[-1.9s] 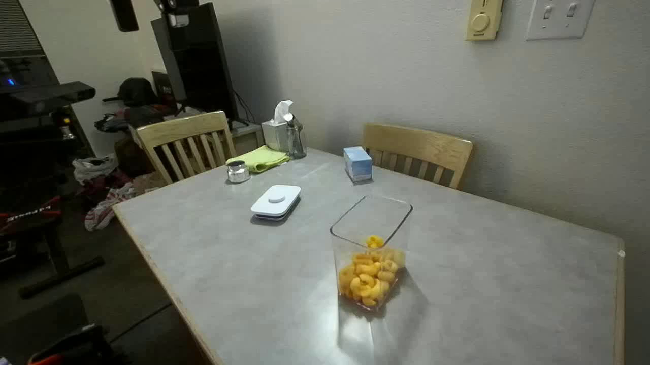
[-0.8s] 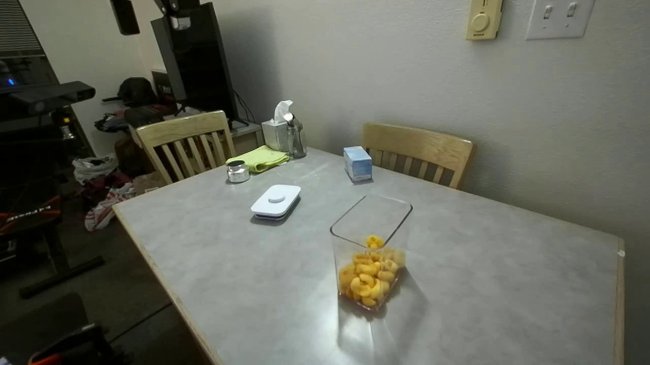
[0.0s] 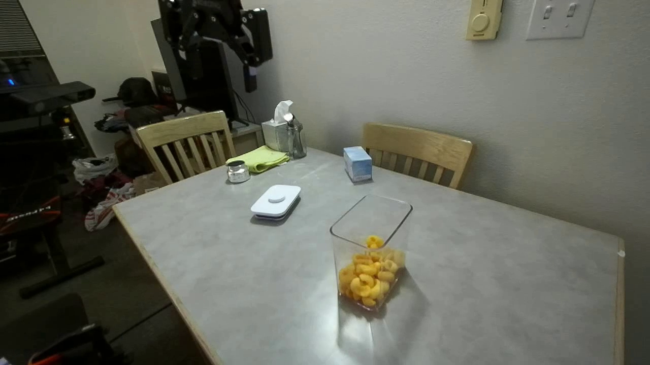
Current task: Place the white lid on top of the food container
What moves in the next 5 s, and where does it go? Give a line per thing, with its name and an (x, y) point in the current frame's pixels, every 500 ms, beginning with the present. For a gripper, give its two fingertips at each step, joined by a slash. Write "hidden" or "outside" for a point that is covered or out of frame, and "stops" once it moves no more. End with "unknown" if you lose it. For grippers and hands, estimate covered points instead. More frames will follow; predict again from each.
gripper: (251, 89)/(200, 78) (261, 93)/(211, 82) (272, 102)/(222, 93) (293, 125)/(248, 119) (294, 129)/(252, 122) (291, 131)/(251, 124) (302, 139)/(265, 135) (305, 143)/(271, 140) (300, 149)/(267, 145) (285, 164)/(255, 159) (282, 165)/(252, 159)

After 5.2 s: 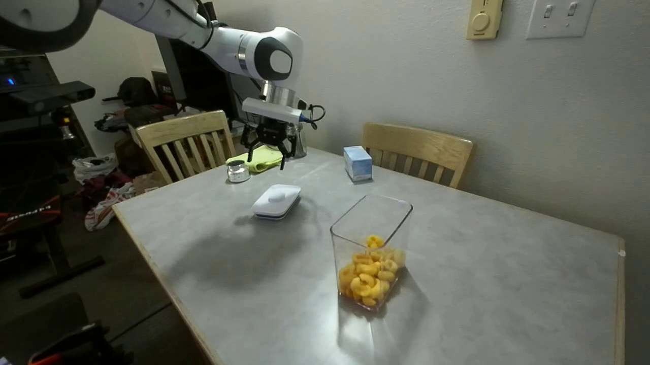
gripper: (281, 169)/(251, 162) (269, 179)/(245, 171) (271, 192)/(251, 184) (296, 189)/(274, 180) (296, 184)/(271, 175) (281, 185)/(255, 176) (273, 192)/(247, 183) (277, 198)/(251, 188) (281, 198)/(258, 188) stops

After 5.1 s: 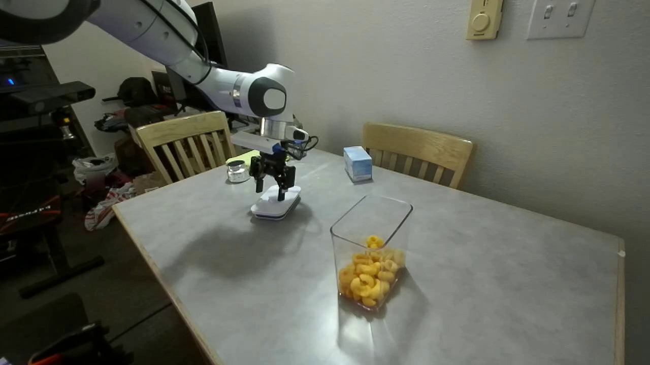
white lid: (276, 202) (276, 202) (276, 202) (276, 202) (276, 202) (276, 202) (276, 202) (274, 202) (273, 201) (274, 192) (278, 178)
gripper: (280, 200)/(260, 192) (280, 201)/(261, 195) (283, 201)/(265, 195) (288, 196)/(268, 191) (289, 195)/(270, 190) (288, 197)/(269, 192) (286, 196)/(267, 192) (284, 197)/(268, 193) (282, 197)/(269, 194) (282, 197)/(269, 193) (284, 182)/(272, 178)

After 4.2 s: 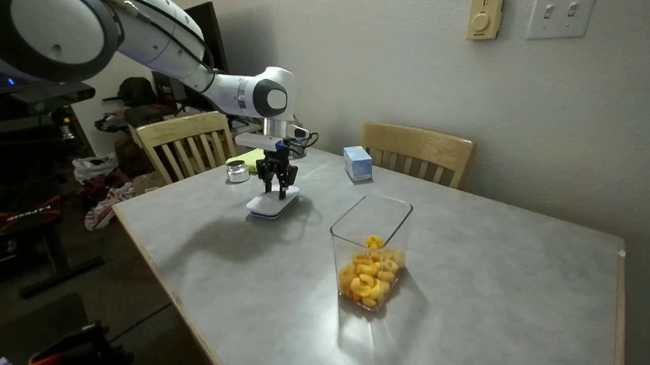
white lid: (272, 201) (276, 186) (279, 172) (284, 159) (290, 158) (289, 163) (282, 167) (274, 172) (269, 170) (271, 146) (307, 174)
gripper: (281, 197)/(269, 194) (283, 193)/(270, 190) (286, 172)/(273, 169) (293, 154)/(280, 153) (300, 152)/(286, 152) (298, 154)/(285, 157) (281, 157)/(271, 162) (265, 172)/(258, 175) (278, 160)/(269, 163) (281, 131)/(269, 137) (314, 165)/(300, 167)

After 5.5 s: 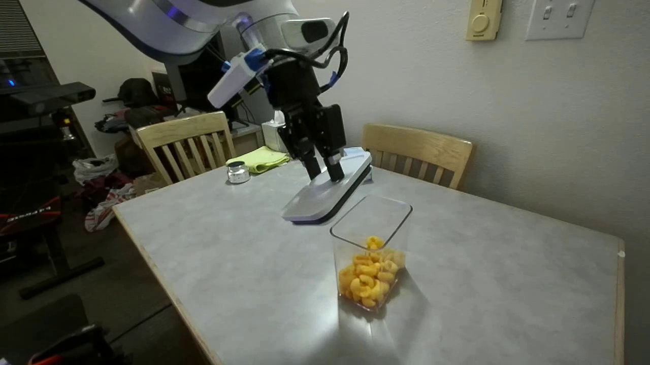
white lid: (328, 187) (351, 188) (358, 188) (363, 188) (369, 191) (366, 197) (355, 207) (345, 216) (337, 225) (329, 233) (331, 229)
clear food container with yellow snacks: (371, 251) (371, 251) (371, 251) (371, 251) (371, 251) (366, 251) (355, 250) (346, 254) (338, 262) (330, 271) (331, 270)
gripper: (338, 177)/(319, 178) (366, 178)/(340, 178) (378, 174)/(352, 172) (376, 183)/(352, 177) (387, 184)/(363, 177) (379, 194)/(356, 186) (372, 201)/(350, 192) (350, 214)/(333, 200) (337, 223)/(325, 207) (342, 230)/(328, 216) (348, 225)/(333, 213)

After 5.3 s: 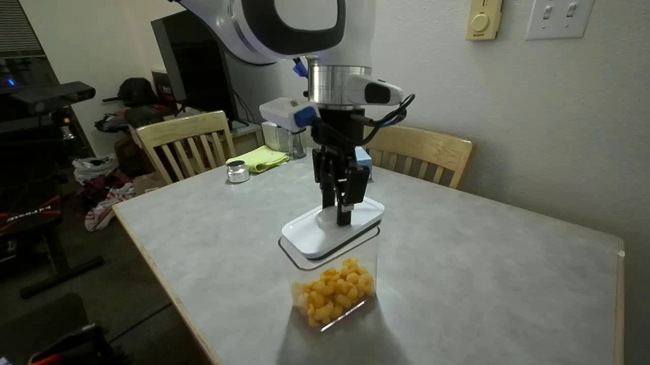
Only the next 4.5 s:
white lid: (332, 227) (327, 223) (325, 222) (321, 221) (308, 215) (295, 211) (287, 213) stops
clear food container with yellow snacks: (331, 270) (326, 264) (325, 262) (321, 259) (309, 249) (298, 244) (291, 244) stops
gripper: (344, 223)/(330, 211) (337, 221)/(325, 209) (334, 220)/(324, 208) (333, 220)/(323, 207) (314, 214)/(308, 199) (297, 215)/(294, 200) (290, 215)/(286, 195) (288, 198)/(284, 178) (283, 196)/(282, 187) (281, 208)/(281, 208)

